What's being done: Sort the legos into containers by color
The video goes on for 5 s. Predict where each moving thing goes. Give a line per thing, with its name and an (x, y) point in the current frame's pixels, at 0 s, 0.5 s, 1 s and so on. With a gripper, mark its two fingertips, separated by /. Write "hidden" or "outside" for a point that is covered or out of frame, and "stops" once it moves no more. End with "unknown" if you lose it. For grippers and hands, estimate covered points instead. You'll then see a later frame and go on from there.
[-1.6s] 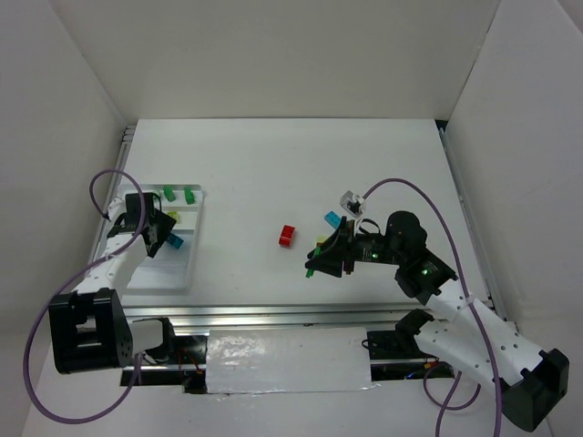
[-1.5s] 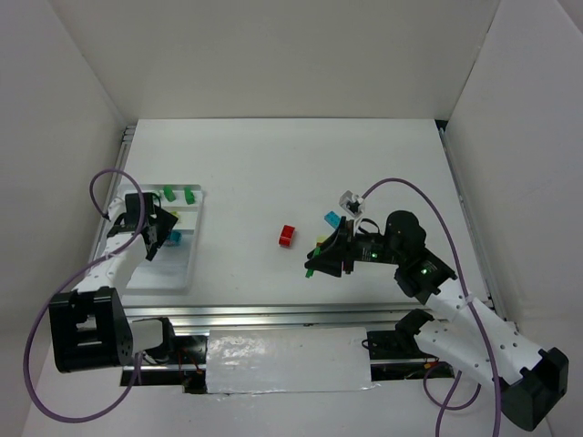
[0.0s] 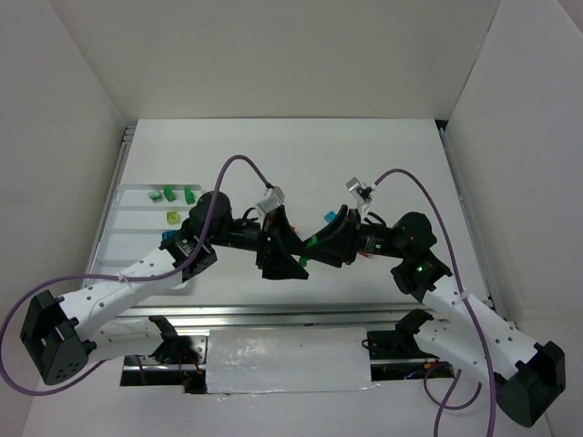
flat green brick: (308, 250) (312, 248) (315, 246) (318, 246) (264, 205) (162, 181) hidden (142, 194) (145, 197) (145, 198) hidden
robot's left gripper: (311, 254)/(309, 274) (314, 254)/(312, 266) (314, 252)/(314, 261) (315, 253)/(315, 262) (295, 222)/(299, 227) (155, 185)/(162, 176) (134, 191)/(140, 181) (137, 199)/(143, 189) (133, 204)/(145, 184) (146, 142)/(170, 122) (188, 193)/(218, 190)
robot's right gripper: (301, 251)/(301, 244) (303, 251)/(303, 243) (306, 260)/(305, 239) (308, 229)/(318, 219) (317, 215)/(334, 212) (320, 222)/(337, 219) (317, 227)/(335, 223) (313, 228)/(331, 225) (313, 229)/(331, 225) (304, 221)/(330, 226) (313, 236)/(342, 240)

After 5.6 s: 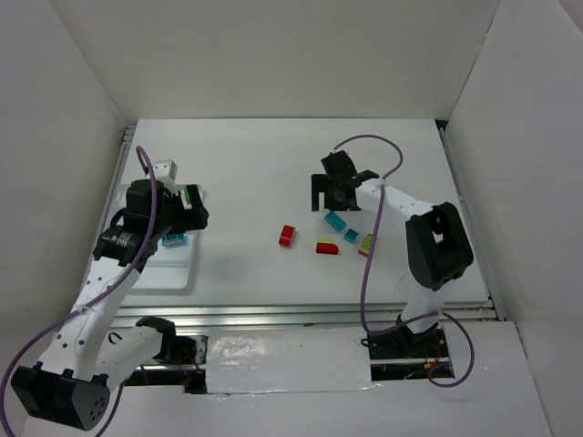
long teal brick: (335, 221) (337, 223) (323, 218) (310, 214) (298, 208) (295, 205) (282, 201) (194, 190) hidden (147, 244) (146, 244)
robot's left gripper: (176, 216)/(207, 212) (178, 217)/(209, 214) (187, 216)/(217, 215) (265, 222)/(278, 236) (289, 219)/(306, 230) (293, 216)/(304, 223) (294, 214)/(300, 218) (185, 209)/(193, 203) (144, 240)/(149, 232) (140, 246)/(150, 224) (141, 222)/(159, 198)
robot's right gripper: (317, 209)/(344, 209) (327, 220)/(343, 219) (326, 209)/(336, 209) (300, 193)/(310, 196) (296, 201)/(306, 205) (292, 200)/(301, 204) (282, 196)/(303, 206) (327, 189)/(347, 205) (322, 197)/(343, 210) (319, 201)/(341, 214) (320, 212)/(349, 222)

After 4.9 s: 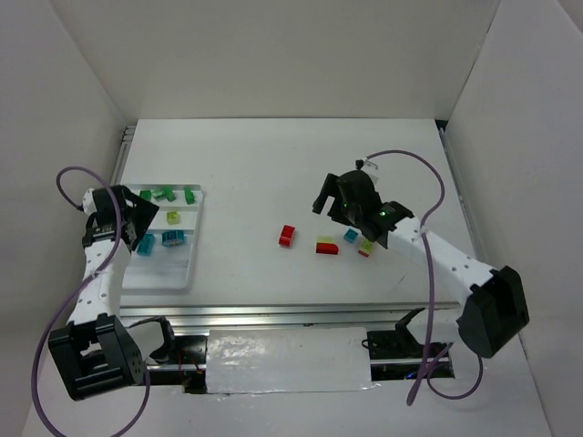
small teal brick: (351, 236) (351, 236) (351, 236) (347, 235) (344, 235) (326, 237) (303, 240) (279, 243) (277, 242) hidden hidden
robot's left gripper: (140, 234)/(154, 209) (184, 212)/(211, 203) (190, 218)/(217, 211) (191, 218)/(218, 211) (193, 219)/(220, 212) (193, 219)/(221, 212) (233, 221)/(250, 216) (270, 238)/(282, 234) (280, 239)/(285, 237) stops
robot's right gripper: (316, 205)/(344, 215) (329, 218)/(357, 228) (333, 223)/(360, 235) (335, 226)/(359, 238) (339, 229)/(353, 235) (341, 230)/(350, 234) (297, 232)/(307, 228) (274, 245)/(281, 236) (275, 246)/(281, 237) (274, 239)/(282, 231) (266, 243)/(289, 222)

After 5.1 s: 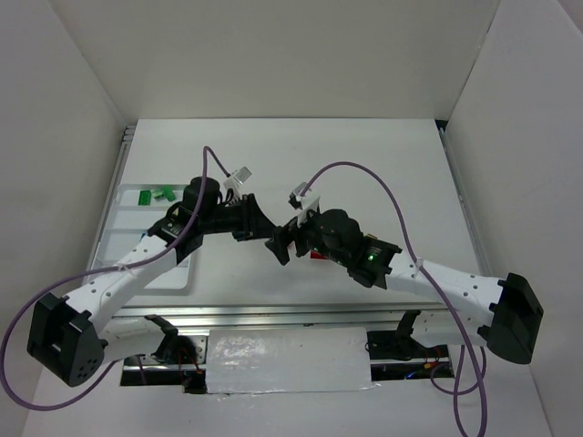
small teal brick: hidden (177, 215) (154, 240) (155, 240) (156, 239) (157, 239) (157, 239) hidden hidden hidden (157, 239)
red rounded brick: hidden (287, 236) (287, 236) (287, 236) (287, 236) (286, 237) (274, 242) (261, 255) (254, 262) (256, 250) (223, 216)
robot's left gripper: (276, 233)/(281, 232) (170, 213)/(176, 207) (144, 244)/(148, 233) (138, 248)/(147, 225) (160, 208)/(185, 192) (179, 224)/(204, 217) (188, 224)/(212, 219) (245, 234)/(248, 244) (254, 245)/(254, 256) (259, 246)/(259, 253) (211, 205)/(220, 203)
robot's right gripper: (266, 242)/(290, 221) (277, 237)/(303, 221) (282, 243)/(308, 228) (286, 239)/(313, 228) (289, 229)/(319, 232) (277, 234)/(300, 236) (274, 246)/(285, 244) (248, 272)/(249, 264) (252, 271)/(251, 263) (252, 266)/(254, 251) (273, 246)/(287, 233)

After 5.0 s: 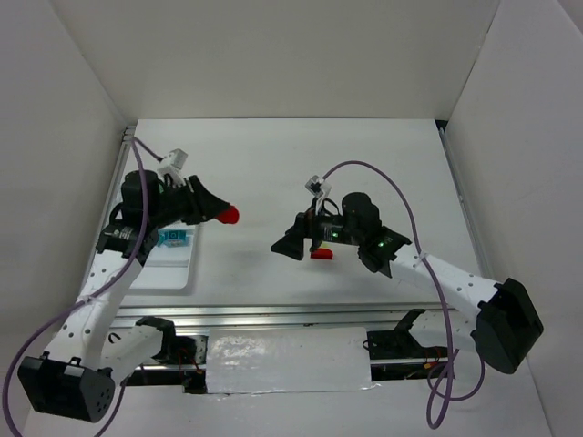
red rounded brick: (227, 214) (159, 252) (170, 277) stops
lime green brick: (319, 245) (319, 245) (319, 245) (319, 245) (319, 245) (319, 245) hidden hidden (270, 267) (272, 264) (275, 260)
robot's left gripper: (219, 206)/(228, 204) (146, 252)/(154, 241) (158, 279)/(164, 267) (155, 285)/(167, 256) (146, 243)/(167, 220) (162, 234)/(186, 220) (166, 233)/(189, 219) (183, 232)/(203, 221) (254, 249)/(268, 246) (279, 259)/(285, 258) (284, 254)/(289, 254)
robot's right gripper: (271, 247)/(285, 233) (285, 244)/(304, 232) (288, 245)/(308, 233) (288, 246)/(307, 235) (305, 244)/(333, 246) (308, 249)/(336, 251) (310, 252)/(331, 252) (293, 258)/(314, 253) (269, 274)/(283, 258) (272, 268)/(286, 251) (274, 269)/(295, 248)

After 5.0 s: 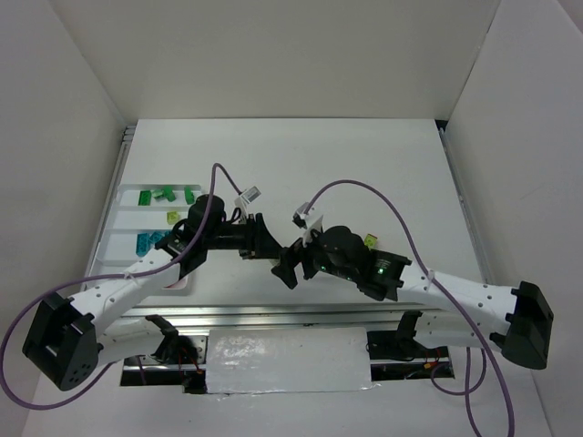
red curved brick: hidden (291, 252) (289, 258) (290, 266) (294, 273) stops
lime green brick: (275, 260) (281, 252) (284, 251) (274, 239) (235, 221) (179, 222) (153, 222) stops
robot's left gripper: (283, 255)/(288, 254) (287, 245)/(290, 246) (288, 248)/(289, 253) (285, 249)/(286, 254) (227, 195)/(235, 193) (155, 226)/(162, 215) (146, 223)/(151, 212) (142, 224)/(153, 198) (220, 193)/(240, 187) (283, 263)/(282, 285) (297, 274)/(298, 282)
robot's right gripper: (272, 268)/(294, 247) (295, 258)/(309, 241) (294, 259)/(296, 246) (292, 257)/(293, 251) (296, 269)/(298, 262) (298, 264)/(300, 257) (298, 269)/(301, 262) (298, 272)/(301, 265) (296, 266)/(298, 260) (301, 267)/(301, 259) (301, 267)/(300, 258)

